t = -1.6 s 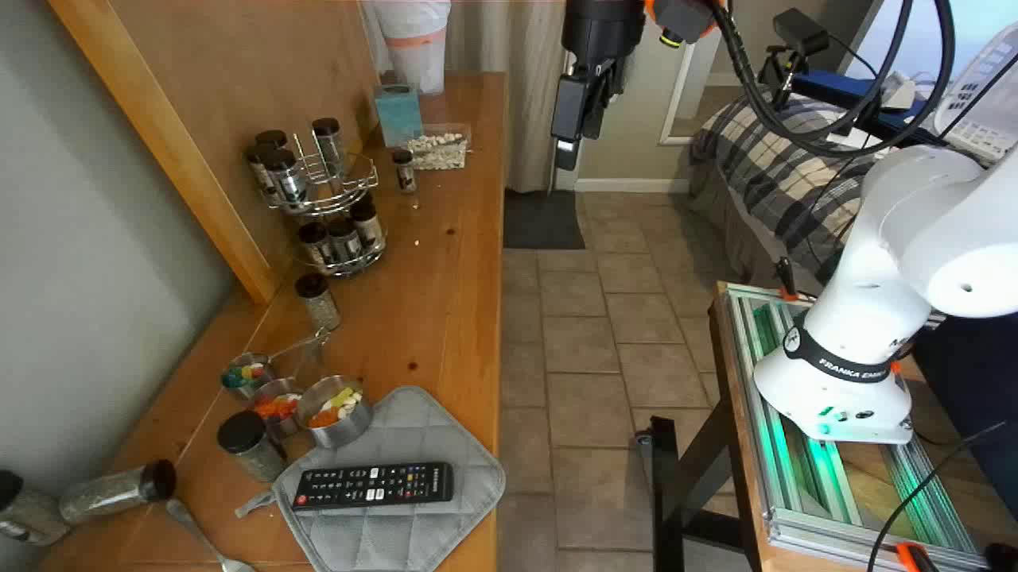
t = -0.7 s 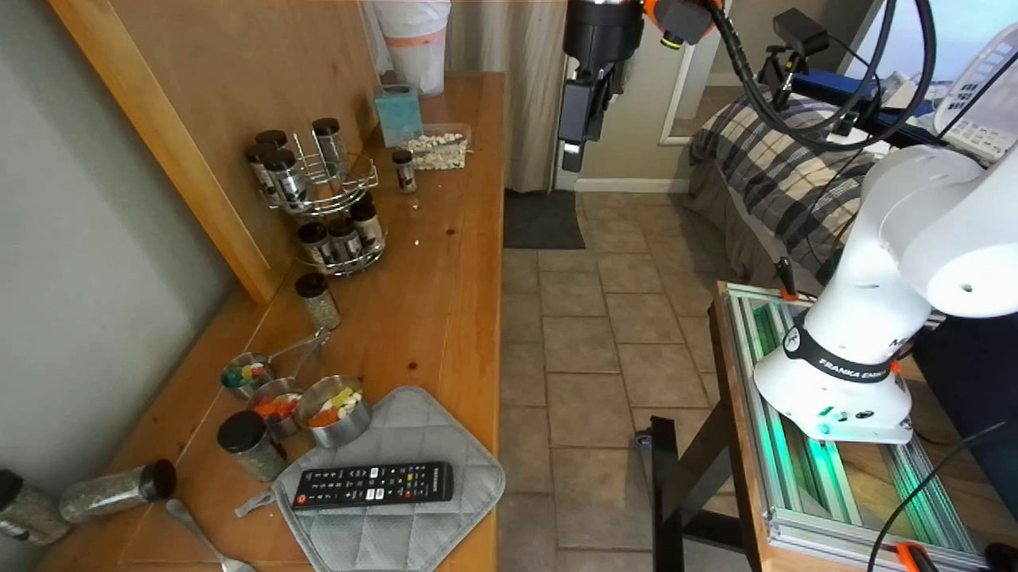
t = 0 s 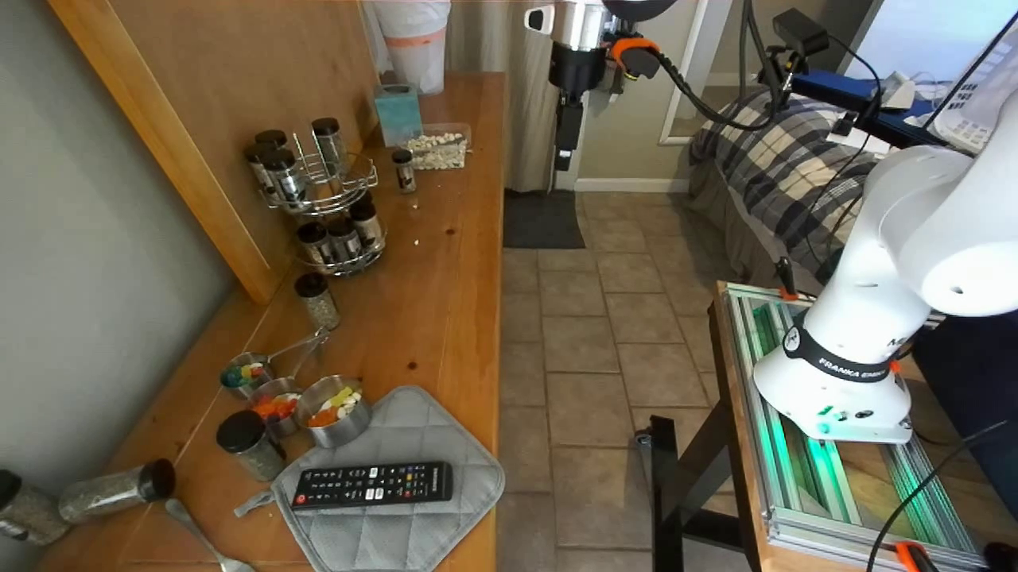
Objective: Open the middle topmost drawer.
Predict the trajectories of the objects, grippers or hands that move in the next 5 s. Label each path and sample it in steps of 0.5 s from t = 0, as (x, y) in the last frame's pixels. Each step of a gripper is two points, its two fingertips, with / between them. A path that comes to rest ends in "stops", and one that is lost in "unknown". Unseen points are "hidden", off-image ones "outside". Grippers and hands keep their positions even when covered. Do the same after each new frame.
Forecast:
gripper: (562, 144)/(562, 168) (553, 172)/(555, 195) (557, 192)/(560, 215) (557, 193)/(559, 215) (554, 215)/(557, 234) (542, 215)/(544, 236) (512, 221)/(511, 242) (508, 226)/(506, 245) (507, 227)/(505, 246) (502, 234)/(499, 253) (499, 231)/(497, 251)

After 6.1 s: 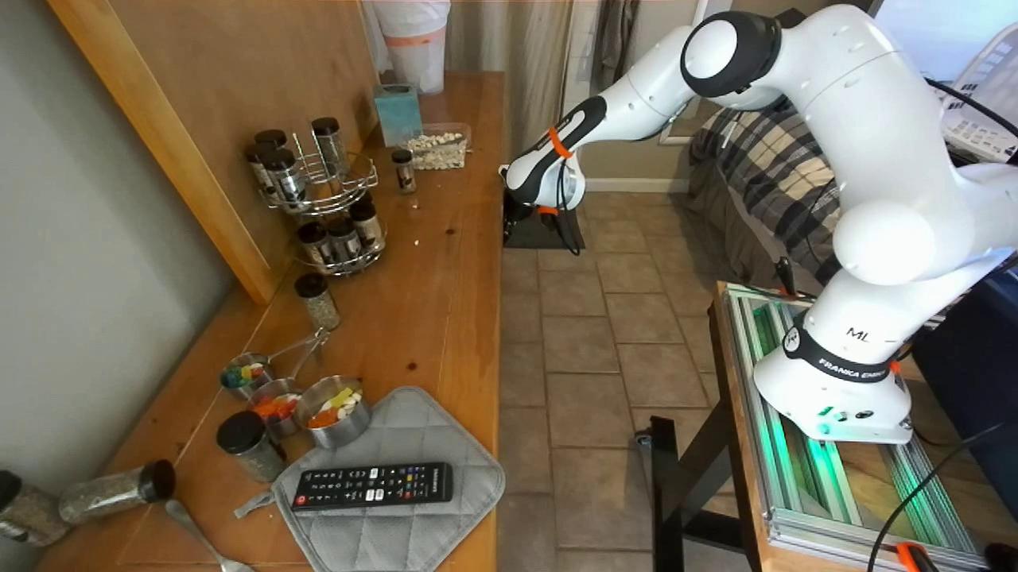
wooden drawer: hidden hidden (480, 251) (499, 252) (520, 252) (532, 254) stops
gripper: (494, 241)/(492, 251) (502, 241)/(501, 251) (531, 241)/(530, 251) (558, 242)/(557, 252) (577, 242)/(577, 253) (582, 244)/(582, 255) (587, 246)/(587, 256) (587, 246)/(588, 256) (601, 254)/(602, 266) (637, 260)/(637, 278) (624, 230)/(620, 249)

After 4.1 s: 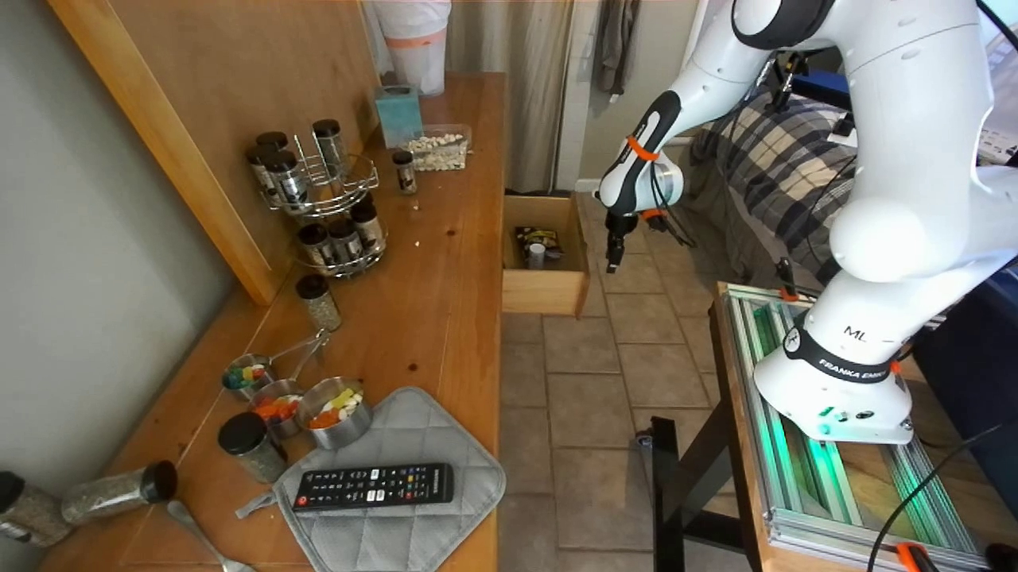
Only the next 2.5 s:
gripper: (609, 258)/(610, 271) (637, 257)/(637, 275) (620, 227)/(617, 247) (598, 216)/(592, 236) (563, 181)/(555, 204) (565, 141)/(555, 164)

